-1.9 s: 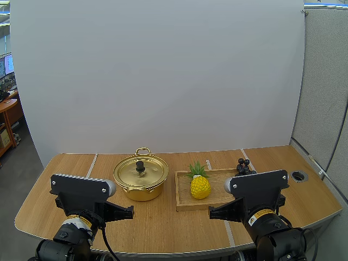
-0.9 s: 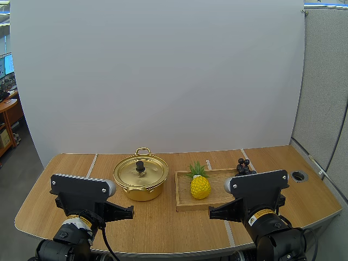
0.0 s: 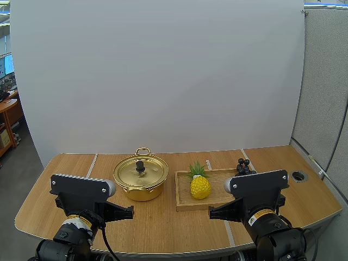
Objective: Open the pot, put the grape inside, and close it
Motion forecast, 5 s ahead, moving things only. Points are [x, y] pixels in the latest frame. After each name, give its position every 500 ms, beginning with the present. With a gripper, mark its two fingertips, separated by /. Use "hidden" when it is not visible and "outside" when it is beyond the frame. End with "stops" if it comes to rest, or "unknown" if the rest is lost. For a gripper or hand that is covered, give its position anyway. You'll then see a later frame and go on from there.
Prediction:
left gripper: [99, 192]/[102, 192] [99, 192]/[102, 192] [99, 190]/[102, 190] [89, 147]/[93, 148] [54, 70]/[59, 70] [52, 54]/[58, 54] [75, 64]/[79, 64] [94, 85]/[97, 85] [103, 104]/[107, 105] [106, 111]/[109, 112] [107, 114]/[113, 116]
right gripper: [241, 190]/[245, 190] [241, 190]/[245, 190] [241, 189]/[245, 189] [249, 146]/[253, 146] [265, 83]/[269, 83] [270, 53]/[275, 53] [259, 71]/[263, 71] [251, 101]/[255, 101] [249, 127]/[252, 127] [249, 132]/[252, 132] [241, 136]/[267, 134]

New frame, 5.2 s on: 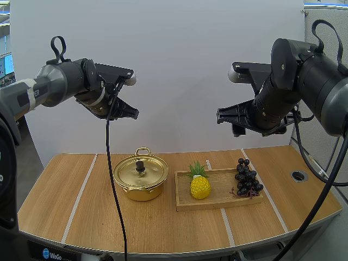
gold pot lid with black knob: [141, 171] [141, 171] [141, 171] [141, 171] [141, 171] [141, 171] [141, 171] [140, 165] [138, 155] [131, 97] [114, 27]
left gripper: [108, 114]/[115, 117] [90, 114]/[123, 128] [106, 126]/[129, 144] [122, 140]/[138, 155] [131, 151]/[142, 163] [136, 160]/[142, 170] [138, 165]/[143, 173] [138, 160]/[142, 167] [137, 150]/[140, 156] [128, 92]/[132, 97] [113, 28]/[117, 33]
right gripper: [236, 136]/[276, 134] [230, 136]/[276, 133] [229, 134]/[276, 132] [229, 136]/[275, 133] [229, 140]/[275, 137] stops

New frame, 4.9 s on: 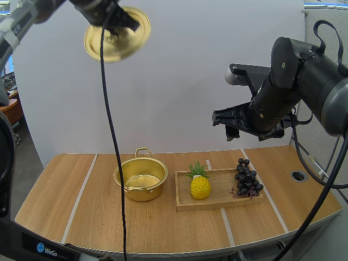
gold pot lid with black knob: [117, 34] [98, 0] hidden hidden hidden hidden hidden hidden hidden hidden hidden
right gripper: [229, 140]/[275, 138] [229, 140]/[275, 138] [231, 142]/[276, 139] [234, 154]/[268, 151] [236, 164]/[263, 162] [238, 169]/[263, 167] [240, 173]/[263, 172] [240, 176]/[262, 174] [234, 183]/[256, 181] [231, 185]/[253, 184] [230, 187]/[252, 185]

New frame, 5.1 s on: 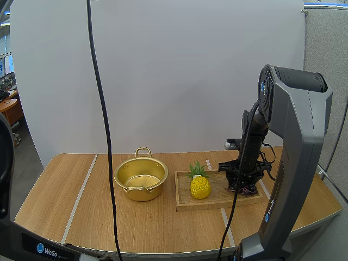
bunch of dark grapes: [243, 178] [243, 178] [243, 177] [244, 163] [246, 138] [246, 108] [237, 99] [194, 107] [161, 117] [144, 130] [142, 145]
right gripper: [230, 188]/[252, 185] [230, 188]/[252, 185] [236, 185]/[247, 184] [241, 172]/[248, 171] [243, 148]/[251, 147] [241, 118]/[251, 118] [231, 110]/[241, 109] [188, 119]/[198, 118] [156, 129]/[165, 128] [139, 142]/[147, 139] [138, 156]/[146, 153]

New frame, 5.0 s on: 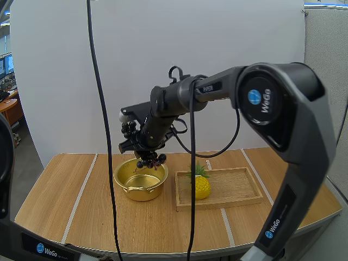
bunch of dark grapes: [142, 145] [143, 159] [141, 167] [141, 173] [141, 173] [141, 173] [141, 171] [142, 173] [143, 175] [144, 176] [145, 178]
right gripper: [138, 156]/[146, 153] [139, 169]/[147, 166] [138, 178]/[146, 174] [138, 183]/[146, 180] [138, 184]/[146, 181] [138, 184]/[146, 181] [139, 182]/[147, 179] [139, 184]/[147, 180] [140, 185]/[148, 181] [140, 183]/[150, 178] [141, 179]/[153, 172]

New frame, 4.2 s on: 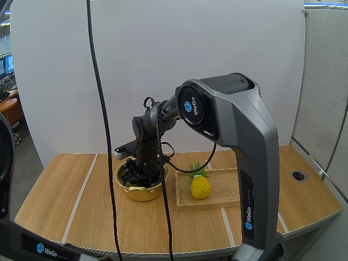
right gripper: [140, 186]/[148, 182] [141, 182]/[151, 176] [142, 178]/[154, 170] [142, 173]/[156, 164] [142, 164]/[158, 152] [149, 144]/[167, 128] [181, 125]/[201, 112] [226, 108]/[247, 102] [235, 102]/[248, 98] [245, 96]/[249, 95] [245, 96]/[249, 95]

